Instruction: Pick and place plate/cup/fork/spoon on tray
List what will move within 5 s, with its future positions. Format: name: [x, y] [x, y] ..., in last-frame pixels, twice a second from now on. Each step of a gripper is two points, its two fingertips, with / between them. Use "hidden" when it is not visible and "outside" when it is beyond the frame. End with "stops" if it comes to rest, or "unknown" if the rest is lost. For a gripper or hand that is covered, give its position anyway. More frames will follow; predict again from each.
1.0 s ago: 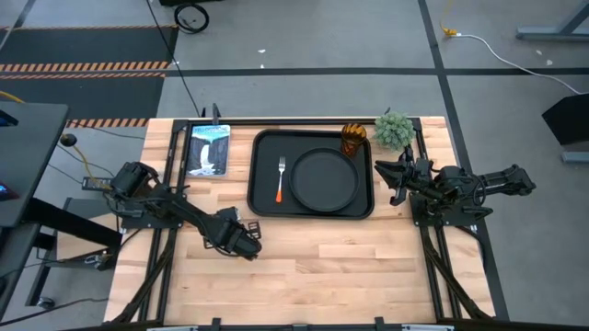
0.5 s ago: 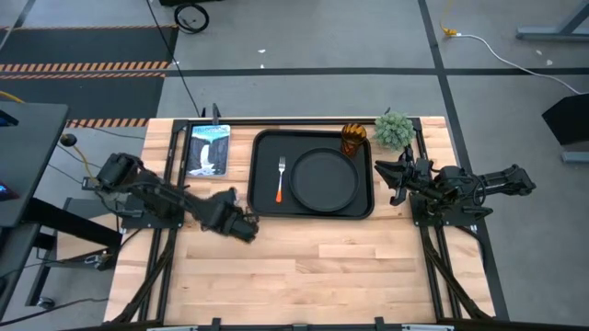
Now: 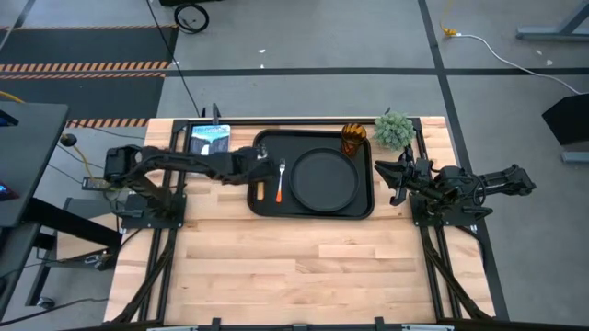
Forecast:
robot's left gripper: [260, 174]/[263, 174] [270, 171]/[273, 171] [267, 175]/[270, 175] [266, 178]/[270, 178] [262, 175]/[270, 176] [274, 176]/[278, 182] [290, 188]/[289, 198] [286, 195]/[285, 205] [257, 204]/[256, 214] [238, 209]/[236, 219] [233, 205]/[231, 214]

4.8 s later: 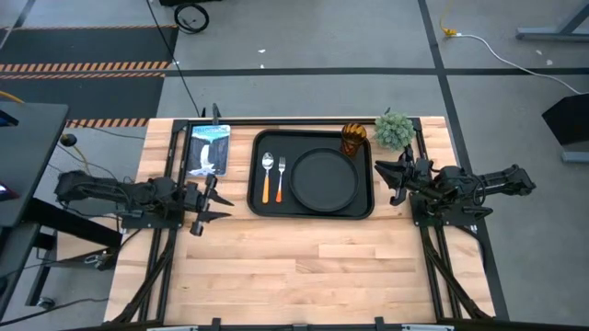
robot's right gripper: [376, 166]/[377, 162] [376, 166]/[377, 162] [376, 166]/[377, 162] [374, 169]/[375, 165] [370, 190]/[369, 185] stops

